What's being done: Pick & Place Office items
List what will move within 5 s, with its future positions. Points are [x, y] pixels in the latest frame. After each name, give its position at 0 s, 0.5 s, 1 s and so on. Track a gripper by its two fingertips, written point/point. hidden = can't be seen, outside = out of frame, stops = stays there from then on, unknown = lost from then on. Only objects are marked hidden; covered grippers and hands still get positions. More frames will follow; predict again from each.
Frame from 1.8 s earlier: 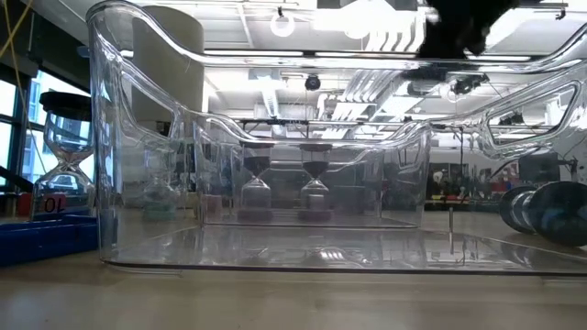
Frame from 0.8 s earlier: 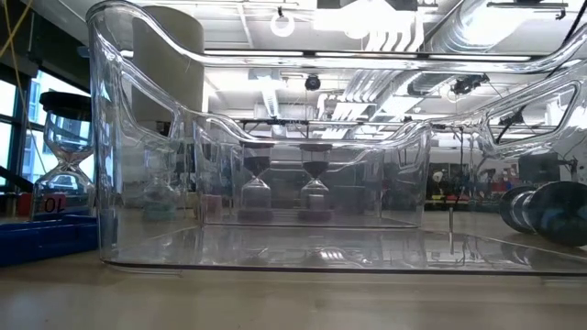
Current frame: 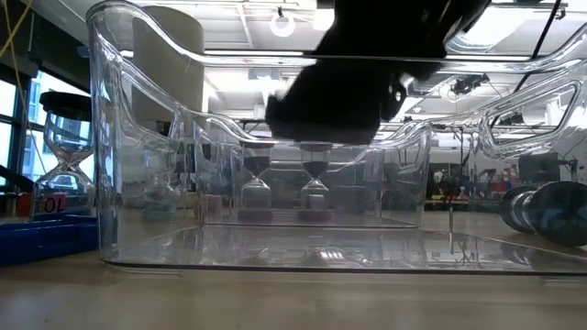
purple stapler: [321, 125] [335, 195] [301, 233] [287, 247] stops
clear plastic bin: [339, 163] [339, 163] [290, 174] [271, 179] stops
robot's left gripper: outside outside outside outside outside outside outside [158, 26]/[133, 11] [157, 49]/[139, 31] [175, 53]/[149, 38] [163, 97]/[144, 89]
robot's right gripper: [289, 149]/[295, 160] [300, 239]/[308, 241] [261, 210]/[291, 228] [260, 90]/[280, 137] outside [359, 24]/[357, 43] [388, 71]/[386, 79] [432, 78]/[431, 81] [436, 85]/[436, 85] [440, 81]/[440, 82] [433, 81]/[433, 81]

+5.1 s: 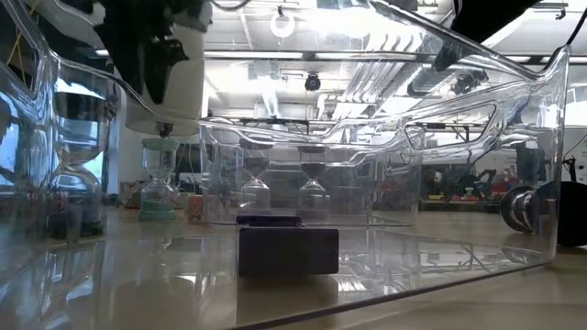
green hourglass: [159, 180] [159, 180] [159, 180] [159, 180] [148, 188] [136, 199] [104, 203] [114, 202] stops
robot's left gripper: [162, 106]/[143, 99] [176, 119]/[159, 114] [171, 133]/[154, 128] [175, 135]/[158, 131] [175, 139]/[158, 134] [171, 152]/[154, 149] [168, 152]/[156, 149] [154, 153]/[163, 152] [124, 153]/[155, 149] [92, 146]/[139, 141] [95, 175]/[145, 175]
robot's right gripper: [434, 83]/[433, 83] [435, 84]/[433, 83] [434, 84]/[433, 83] [432, 83]/[431, 82] [432, 82]/[430, 82] [431, 82]/[429, 81] [432, 82]/[430, 82] [432, 82]/[430, 81] [436, 84]/[433, 83] [440, 87]/[436, 85] [462, 88]/[456, 87]

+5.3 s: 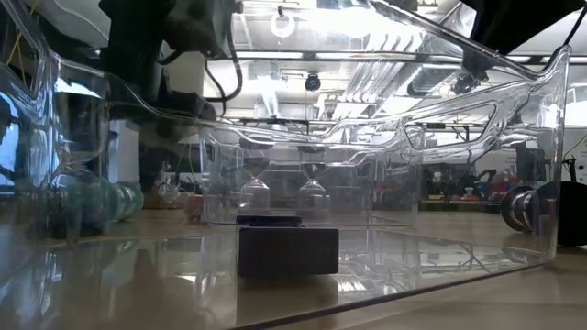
green hourglass: [106, 203] [119, 203] stops
robot's left gripper: [91, 193]/[142, 196] [103, 202]/[153, 205] [101, 204]/[148, 206] [112, 197]/[156, 197] [101, 196]/[146, 194] [104, 202]/[149, 202] [119, 204]/[159, 202] [109, 204]/[146, 202] [104, 206]/[141, 206] [97, 222]/[132, 227] [95, 228]/[128, 234]

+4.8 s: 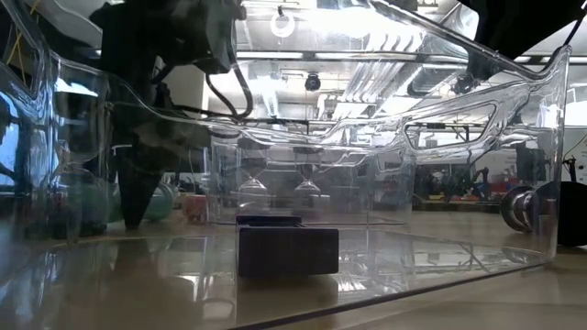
green hourglass: [120, 203] [121, 203] [126, 191] [143, 127] [148, 34] [168, 0] [191, 0] [214, 1] [235, 4] [242, 5] [267, 16]
robot's left gripper: [94, 227]/[128, 234] [100, 230]/[122, 234] [110, 211]/[132, 213] [134, 143]/[155, 136] [166, 45]/[174, 25] outside outside outside [274, 1]/outside outside outside
robot's right gripper: [476, 91]/[469, 89] [476, 91]/[469, 89] [476, 91]/[469, 89] [470, 89]/[463, 86] [416, 42]/[410, 41] outside outside outside outside outside outside

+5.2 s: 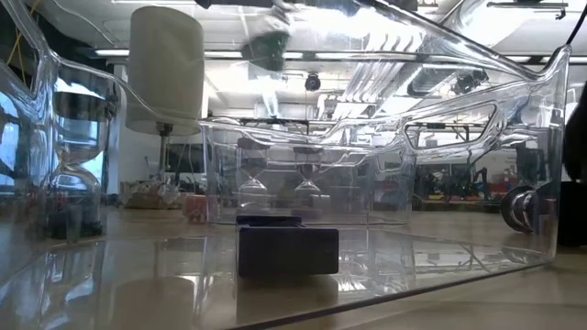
green hourglass: [277, 20] [325, 71] [352, 123] [350, 167] [348, 184] stops
robot's left gripper: [276, 2]/outside [243, 35]/[247, 42] [216, 55]/[221, 67] [217, 62]/[220, 72] [216, 69]/[217, 76] [215, 69]/[215, 76] [213, 75]/[209, 79] [219, 69]/[217, 70] stops
robot's right gripper: outside/[284, 16] [336, 58]/[343, 64] [339, 126]/[348, 129] [341, 164]/[350, 163] [332, 173]/[347, 172] [334, 122]/[347, 130] outside/[415, 33] outside outside outside outside

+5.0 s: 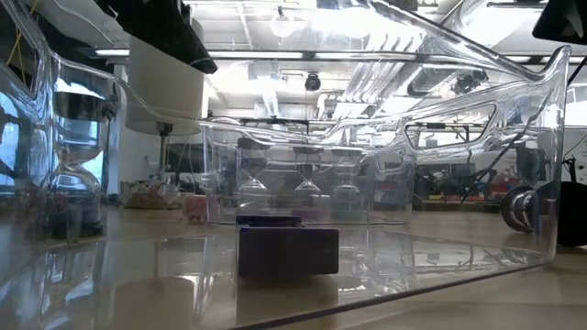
red stapler: hidden hidden hidden hidden hidden hidden hidden hidden [573, 82] [472, 64] [360, 44]
robot's left gripper: [218, 70]/[216, 70] [218, 70]/[216, 70] [218, 70]/[216, 70] [220, 68]/[220, 65] [222, 67]/[225, 60] [220, 69]/[223, 60] [215, 74]/[214, 58] [215, 74]/[214, 58] [216, 75]/[210, 61] [214, 73]/[199, 67] [194, 81]/[181, 80]
robot's right gripper: outside outside outside outside outside outside outside outside outside [470, 69]/[449, 70] [329, 74]/[330, 75]

